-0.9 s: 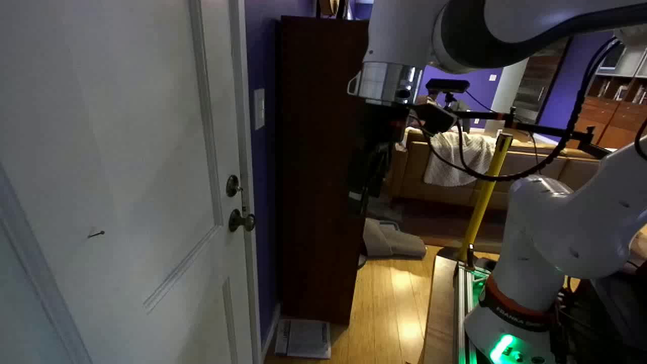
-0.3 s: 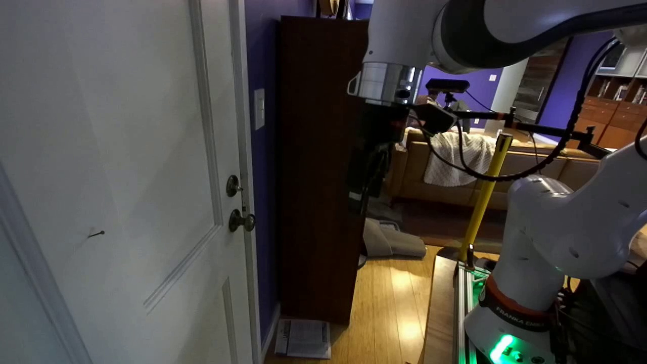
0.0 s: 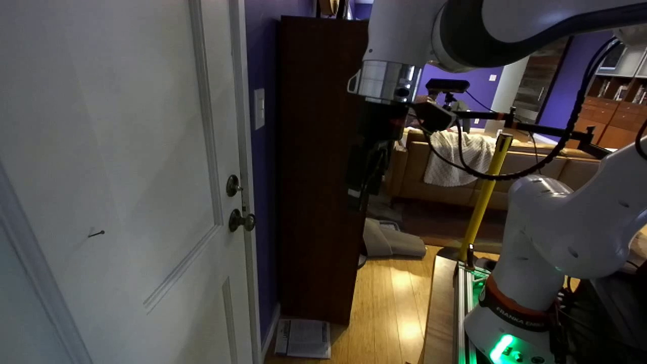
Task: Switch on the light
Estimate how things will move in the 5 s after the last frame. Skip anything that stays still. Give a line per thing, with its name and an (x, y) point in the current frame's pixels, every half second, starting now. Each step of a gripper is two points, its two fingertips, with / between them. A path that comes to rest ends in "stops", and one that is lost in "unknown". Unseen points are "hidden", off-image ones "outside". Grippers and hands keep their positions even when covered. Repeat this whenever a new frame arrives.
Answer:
black robot gripper: (353, 210)/(374, 194) (354, 166)/(366, 158) (369, 138)/(371, 136) (351, 122)/(353, 121) (336, 111)/(338, 111) (329, 110)/(331, 110) (311, 116)/(313, 116) (293, 117)/(295, 117) (282, 115)/(284, 115) (272, 115)/(274, 115) (262, 114)/(264, 114)

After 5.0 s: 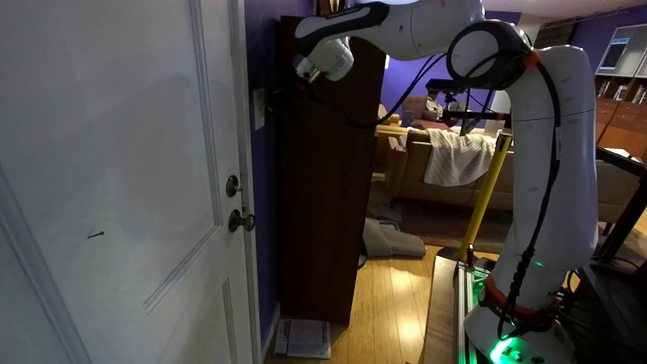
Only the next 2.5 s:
black robot gripper: (262, 114)/(264, 114) (270, 119)/(273, 119) (279, 124)/(282, 125) (288, 130)/(291, 131) (295, 149)/(299, 149) (303, 168)/(307, 168)

